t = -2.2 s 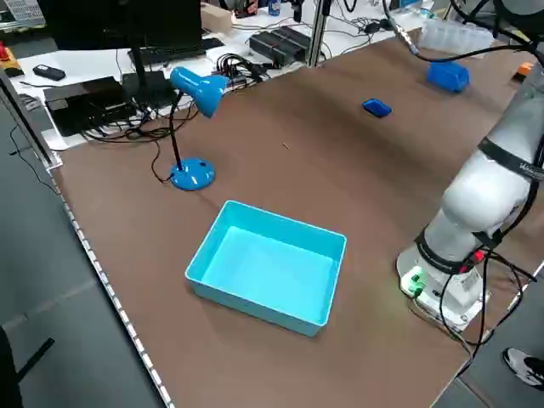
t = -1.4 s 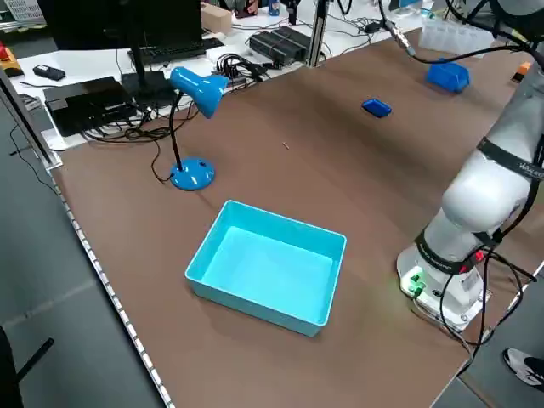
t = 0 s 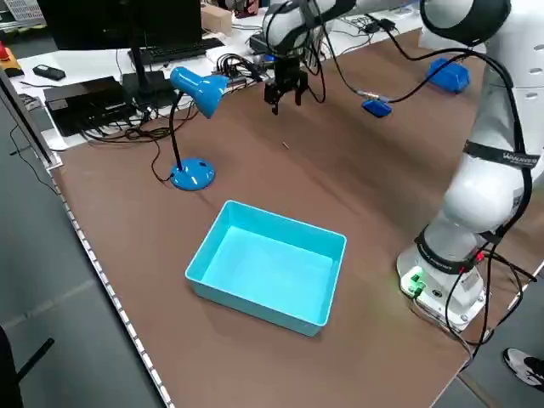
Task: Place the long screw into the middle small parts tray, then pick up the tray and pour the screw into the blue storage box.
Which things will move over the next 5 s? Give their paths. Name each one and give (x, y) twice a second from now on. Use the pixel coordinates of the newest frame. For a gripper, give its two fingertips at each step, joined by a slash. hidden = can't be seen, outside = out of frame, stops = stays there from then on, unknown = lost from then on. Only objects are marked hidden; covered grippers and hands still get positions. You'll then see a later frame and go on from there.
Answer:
long screw: (286, 145) (286, 145) (286, 145) (286, 145) (286, 145) (286, 145) (286, 145) (286, 140) (286, 130) (313, 108) (346, 82)
black robot gripper: (275, 115)/(298, 105) (275, 126)/(296, 117) (275, 138)/(293, 128) (276, 143)/(292, 134) (279, 146)/(291, 139) (281, 149)/(291, 143) (282, 150)/(290, 145) (284, 144)/(289, 140) (285, 132)/(289, 130) (312, 110)/(316, 107) (345, 84)/(349, 82)

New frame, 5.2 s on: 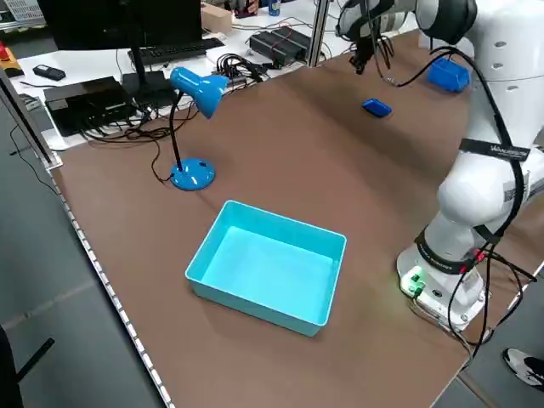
long screw: (360, 72) (365, 82) (371, 93) (373, 99) (375, 105) stops
black robot gripper: (359, 74)/(362, 71) (364, 84)/(368, 81) (370, 94)/(373, 91) (367, 94)/(375, 90) (365, 94)/(378, 89) (379, 81)/(390, 78) (397, 64)/(405, 64) (415, 48)/(420, 50) (403, 71)/(409, 72) (388, 97)/(395, 98) (386, 100)/(392, 102)

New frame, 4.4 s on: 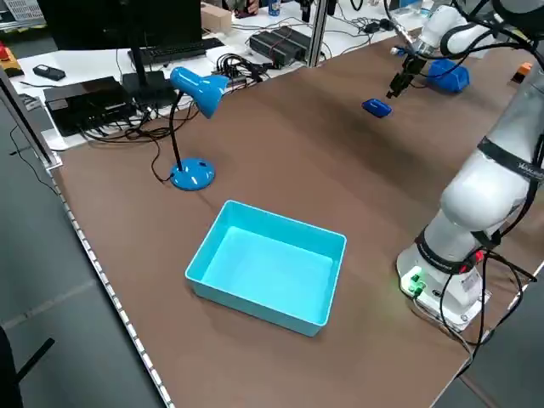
long screw: (375, 106) (375, 106) (375, 106) (375, 106) (375, 106) (374, 106) (373, 106) (371, 106) (373, 90) (375, 75) hidden
small dark blue parts tray: (377, 108) (377, 108) (377, 108) (377, 108) (377, 108) (375, 108) (374, 107) (373, 107) (375, 91) (377, 75) (397, 54)
black robot gripper: (388, 96)/(395, 97) (387, 99)/(393, 101) (385, 103)/(390, 105) (383, 105)/(387, 108) (383, 105)/(387, 108) (383, 104)/(386, 107) (382, 103)/(384, 106) (381, 102)/(383, 105) (383, 87)/(386, 89) (386, 71)/(389, 74) (405, 49)/(408, 51)

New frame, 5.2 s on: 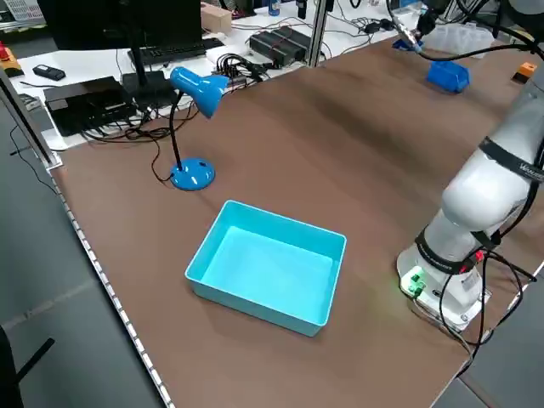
small dark blue parts tray: (407, 44) (433, 38) (448, 41) (460, 46) (459, 47) (458, 49) (458, 49) (457, 49) stops
black robot gripper: (415, 39)/(417, 42) (440, 33)/(442, 36) (453, 35)/(455, 37) (463, 39)/(466, 41) (462, 40)/(464, 41) (460, 41)/(462, 42) (459, 40)/(461, 41) (458, 39)/(461, 39) (459, 37)/(461, 38) stops

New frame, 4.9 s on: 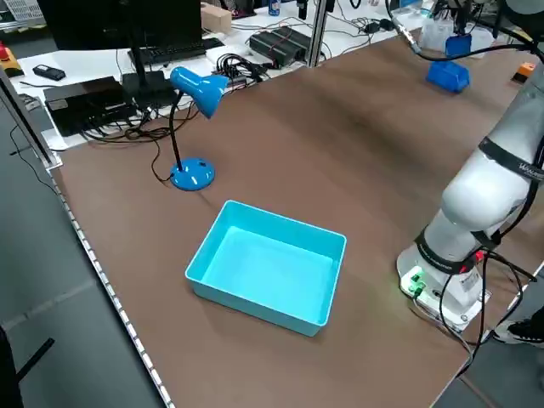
small dark blue parts tray: (458, 46) (439, 42) (418, 48) (396, 71) (373, 94) (364, 105) (364, 107) stops
black robot gripper: (460, 35)/(462, 36) (443, 33)/(446, 35) (425, 42)/(427, 44) (403, 66)/(405, 68) (381, 90)/(384, 92) (372, 100)/(375, 103) (372, 102)/(375, 105) (372, 102)/(375, 105) (371, 95)/(377, 99) outside outside

